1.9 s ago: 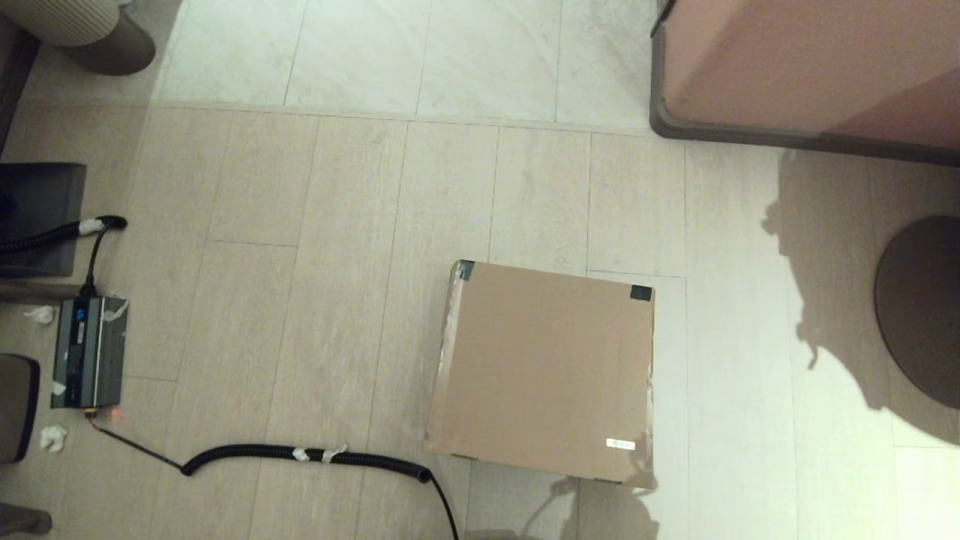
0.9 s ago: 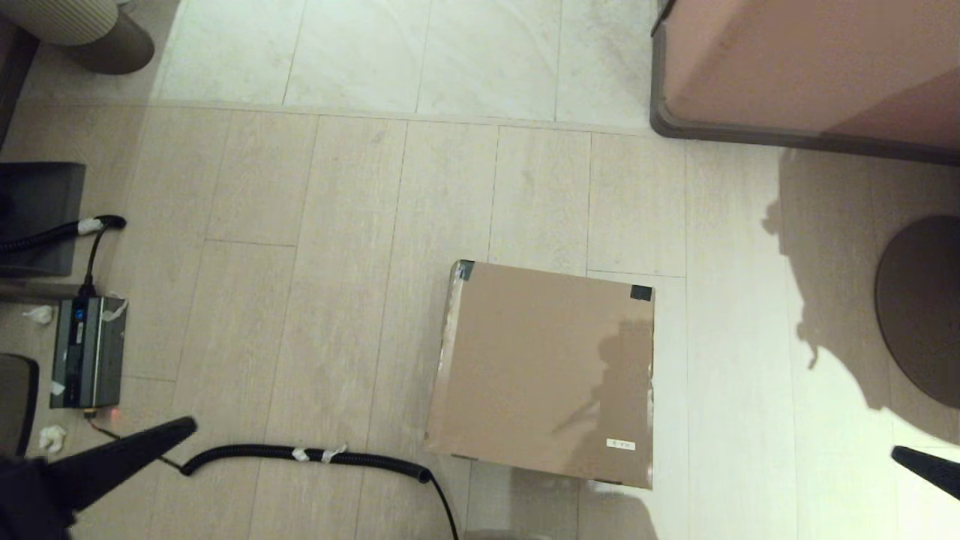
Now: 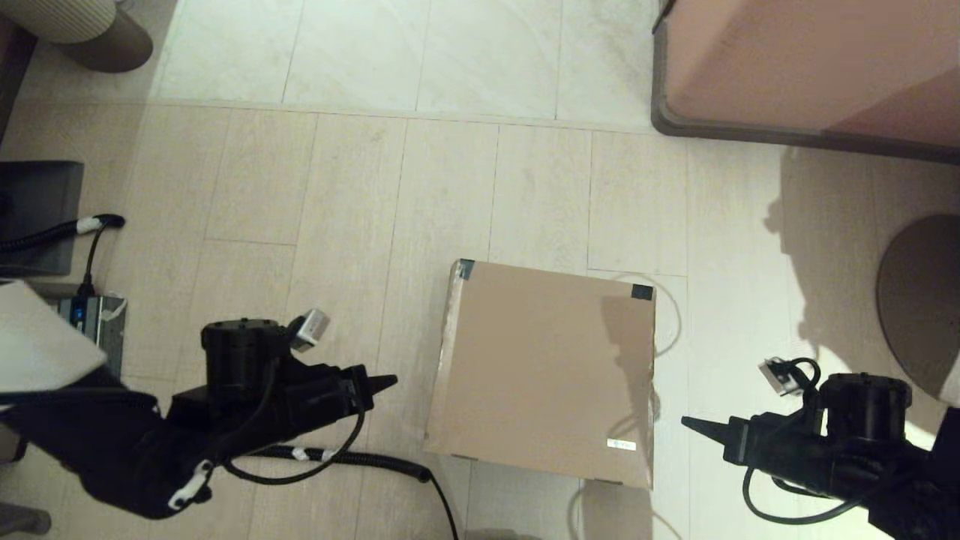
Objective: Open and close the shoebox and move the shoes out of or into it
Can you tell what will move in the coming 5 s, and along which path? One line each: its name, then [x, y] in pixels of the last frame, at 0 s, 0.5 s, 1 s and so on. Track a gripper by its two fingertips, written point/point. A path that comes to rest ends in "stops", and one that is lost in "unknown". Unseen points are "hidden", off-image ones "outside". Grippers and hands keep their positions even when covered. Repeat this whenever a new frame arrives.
brown cardboard shoebox: [545, 374] [545, 374] [545, 374] [545, 374] [545, 374] [548, 374] [551, 375] [554, 374] [557, 366] [557, 354] [558, 342]
robot's left gripper: [387, 389]/[389, 388] [413, 381]/[414, 381] [426, 375]/[428, 374] [429, 363]/[430, 362] [442, 361]/[443, 361] [444, 358]/[446, 358] [438, 341]/[440, 340] [433, 323]/[435, 322] [427, 302]/[429, 301] [400, 270]/[401, 270] [387, 276]/[388, 275]
robot's right gripper: [684, 421]/[685, 421] [675, 459]/[676, 460] [656, 465]/[657, 465] [646, 458]/[647, 458] [636, 453]/[637, 453] [637, 443]/[638, 443] [649, 430]/[650, 431] [665, 417]/[666, 418] [675, 396]/[676, 398] [678, 379]/[678, 380] [683, 334]/[683, 335]

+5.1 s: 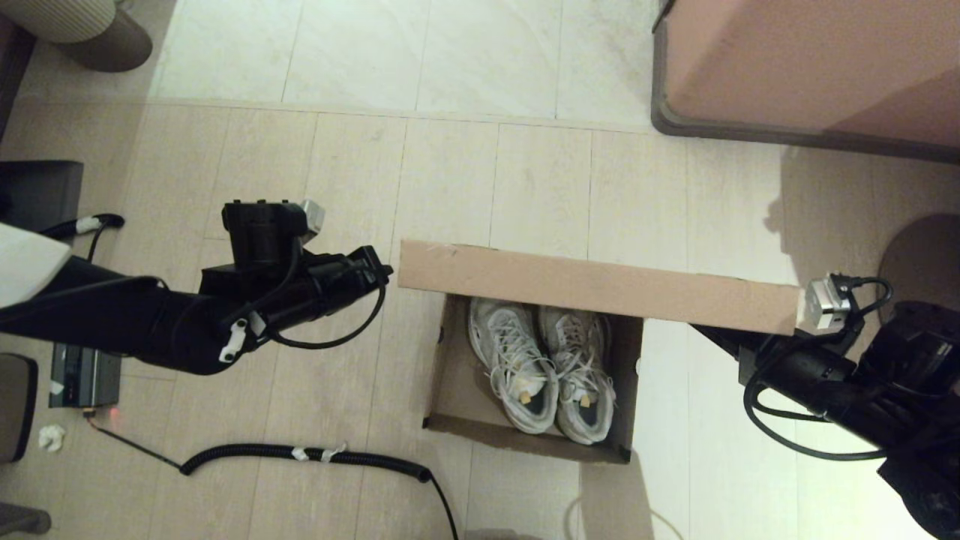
brown cardboard shoebox: [558, 339] [569, 264] [546, 287] stops
robot's left gripper: [387, 276]/[389, 276] [394, 286]/[395, 285] [378, 302]/[380, 301] [335, 316]/[337, 315] [288, 322]/[290, 322] [281, 321]/[283, 320] [278, 317]/[280, 316] [270, 307]/[273, 306] [265, 306]/[267, 305] [260, 307]/[263, 307] [246, 294]/[249, 293]
robot's right gripper: [686, 314]/[686, 315] [686, 243]/[686, 244] [663, 242]/[664, 243] [625, 284]/[627, 285] [599, 335]/[601, 335] [569, 377]/[599, 374] [541, 396]/[590, 389] [519, 399]/[571, 392] [514, 389]/[562, 384] [533, 388]/[556, 385] [542, 382]/[557, 382]

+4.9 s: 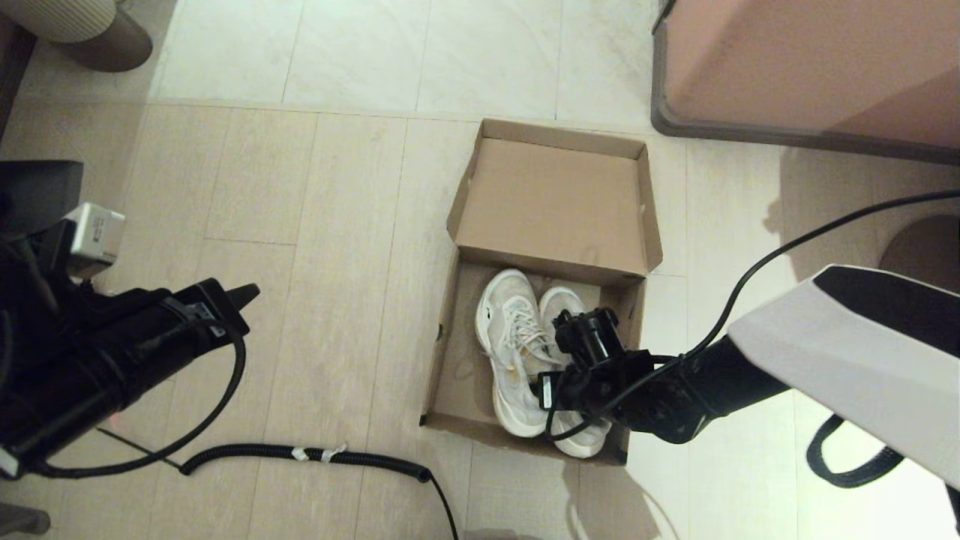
white sneaker: [516, 353] [526, 343] [619, 299] [755, 253] [710, 293] [691, 305] stops
white sneaker: [574, 372] [597, 373] [702, 342] [839, 298] [780, 318] [743, 334] stops
robot's left gripper: [248, 295]/[251, 294] [243, 294]/[245, 293] [259, 291]/[261, 290] [304, 298]/[306, 297] [329, 273]/[331, 273] [348, 280]/[349, 279] [352, 298]/[354, 298] [317, 321]/[319, 321] [148, 357]/[151, 357] outside outside
robot's right gripper: [541, 383]/[557, 383] [555, 374]/[571, 376] [655, 332]/[674, 336] [785, 285]/[805, 292] [741, 316]/[756, 320] [711, 339]/[744, 346] [722, 325]/[776, 338] [772, 328]/[849, 345] [931, 375]/outside outside outside

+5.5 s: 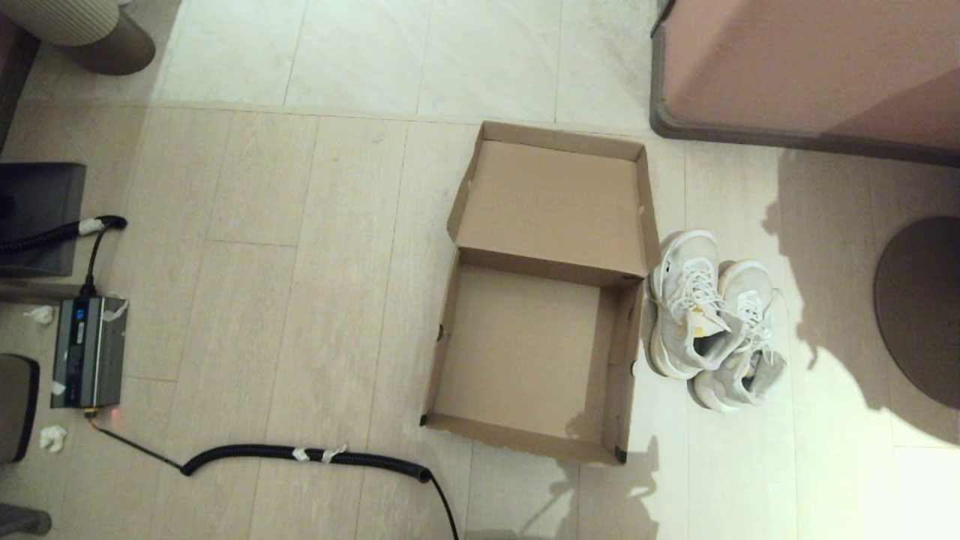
white sneaker: [690, 305] [690, 305] [690, 305] [690, 305] [690, 305] [690, 305] [690, 305] [690, 305] [695, 301] [710, 288] [712, 278]
white sneaker: [741, 336] [741, 336] [741, 336] [741, 336] [741, 336] [741, 336] [741, 336] [741, 336] [750, 334] [776, 328] [789, 323]
robot's left gripper: outside outside outside outside [168, 378]/[170, 377] [204, 403]/[206, 402] [207, 413]/[209, 412] [207, 426]/[210, 426] [206, 425]/[208, 425] [201, 434]/[203, 433] [197, 427]/[200, 426]
robot's right gripper: outside outside outside [952, 530]/outside [768, 407]/[847, 425] [706, 352]/[761, 373] [704, 349]/[757, 371] [712, 338]/[744, 351] [726, 338]/[734, 341] [757, 320]/[766, 324] [765, 304]/[775, 309]

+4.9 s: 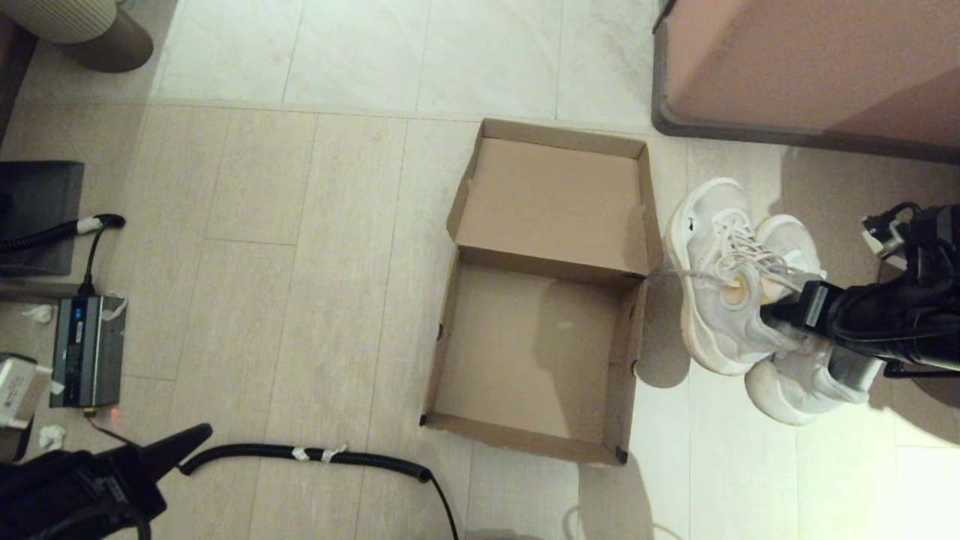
white sneaker: [723, 278] [640, 283] [579, 323] [542, 342] [529, 336] [527, 351] stops
white sneaker: [799, 322] [721, 329] [652, 362] [608, 375] [590, 362] [586, 374] [582, 368] stops
robot's left gripper: [196, 432]/[198, 432] [218, 391]/[221, 390] [249, 343]/[251, 343] [264, 349]/[266, 348] [258, 351]/[261, 350] [258, 354]/[260, 353] [255, 341]/[257, 341] [283, 303]/[285, 303] [347, 275]/[348, 275] [377, 293]/[378, 293] [369, 289]/[371, 289]
robot's right gripper: [773, 305]/[784, 310] [694, 309]/[706, 313] [617, 363]/[628, 365] [578, 366]/[588, 368] [568, 366]/[577, 367] [559, 379]/[583, 381] [566, 367]/[613, 371] [639, 345]/[699, 354] [635, 306]/[694, 317] [669, 344]/[682, 347] [680, 402]/[683, 402]

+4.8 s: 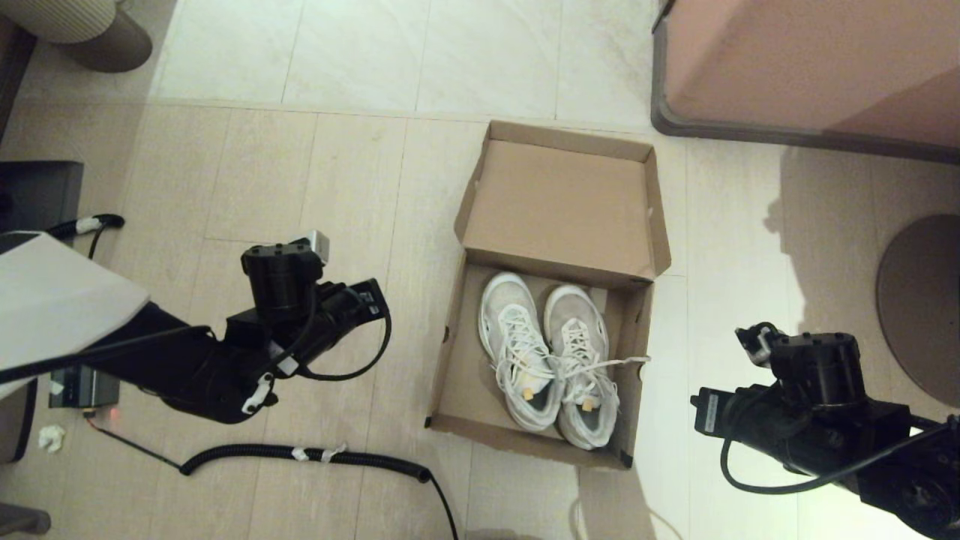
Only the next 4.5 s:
robot's left gripper: [371, 293]/[373, 293] [366, 287]/[368, 286] [366, 287]/[368, 286] [365, 288]/[366, 288] [362, 287]/[364, 286] [359, 285]/[361, 285] [358, 284]/[360, 284] [355, 283]/[357, 283] [343, 281]/[345, 280] [333, 279]/[335, 278]
robot's right gripper: [690, 397]/[693, 397] [652, 388]/[677, 390] [639, 372]/[686, 373] [628, 360]/[682, 358] [623, 372]/[681, 367] [621, 364]/[679, 358] [623, 335]/[683, 334] [620, 314]/[681, 315] [572, 310]/[632, 306] [540, 317]/[602, 309]

